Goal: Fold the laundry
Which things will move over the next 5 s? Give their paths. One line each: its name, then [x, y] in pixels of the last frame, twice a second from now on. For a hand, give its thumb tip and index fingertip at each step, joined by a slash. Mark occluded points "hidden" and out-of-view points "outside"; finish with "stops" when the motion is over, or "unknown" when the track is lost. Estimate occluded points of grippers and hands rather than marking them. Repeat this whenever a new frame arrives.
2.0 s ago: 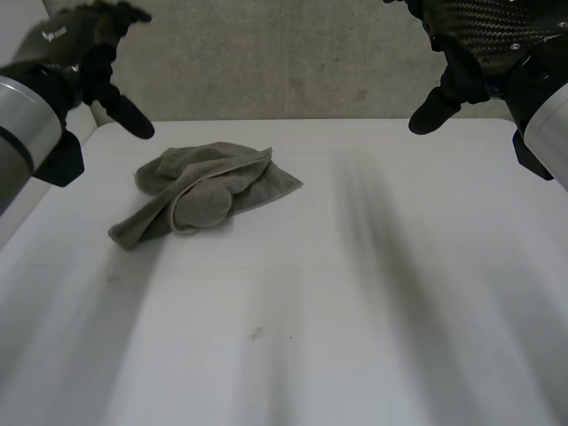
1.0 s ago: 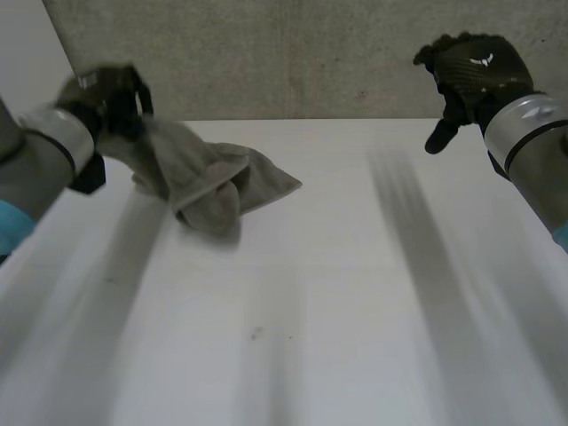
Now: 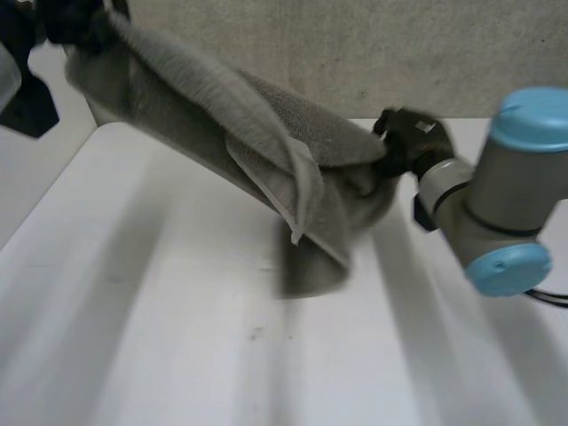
grey towel: [248, 153] [274, 247] [280, 266] [280, 266] [280, 259] [279, 253] [277, 251] [279, 253] [282, 257] [284, 257] [287, 255]
left robot hand: [108, 37]/[124, 20] [163, 230]/[174, 193] [217, 299]/[248, 229] [226, 328]/[258, 278] [210, 302]/[234, 268] [174, 260]/[191, 236] [126, 218]/[138, 199] [118, 214]/[128, 179] [137, 236]/[147, 170] [145, 246]/[156, 190] [150, 252]/[161, 219]
right robot hand: [382, 169]/[376, 135] [347, 228]/[329, 197] [351, 238]/[332, 206] [355, 239]/[335, 207] [359, 233]/[340, 203] [378, 251]/[361, 211] [407, 287]/[394, 229] [422, 302]/[406, 238] [426, 302]/[406, 241] stops

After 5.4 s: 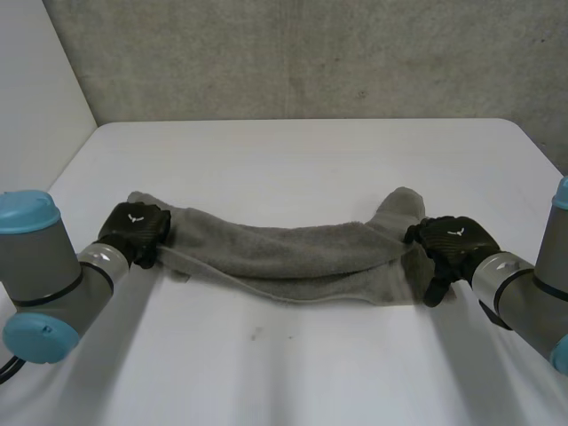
grey towel: [288, 254] [276, 240] [265, 226] [257, 215] [276, 240] [283, 257] [282, 254] [296, 255] [312, 222] [308, 131] [291, 220]
left robot hand: [154, 257]/[166, 241] [165, 197]/[181, 177] [176, 136]/[197, 112] [160, 118]/[178, 93] [150, 195]/[160, 176] [151, 230]/[162, 215] [147, 230]/[157, 214] [135, 255]/[148, 237] [144, 194]/[159, 177] [145, 140]/[159, 119] [164, 280]/[178, 258]
right robot hand: [430, 303]/[407, 240] [406, 293]/[390, 248] [382, 284]/[372, 257] [408, 231]/[402, 215] [432, 222]/[426, 208] [421, 277]/[409, 242] [448, 251]/[438, 219] [508, 210]/[496, 193] [494, 138]/[482, 119] [474, 115]/[456, 88] [433, 258]/[412, 232]

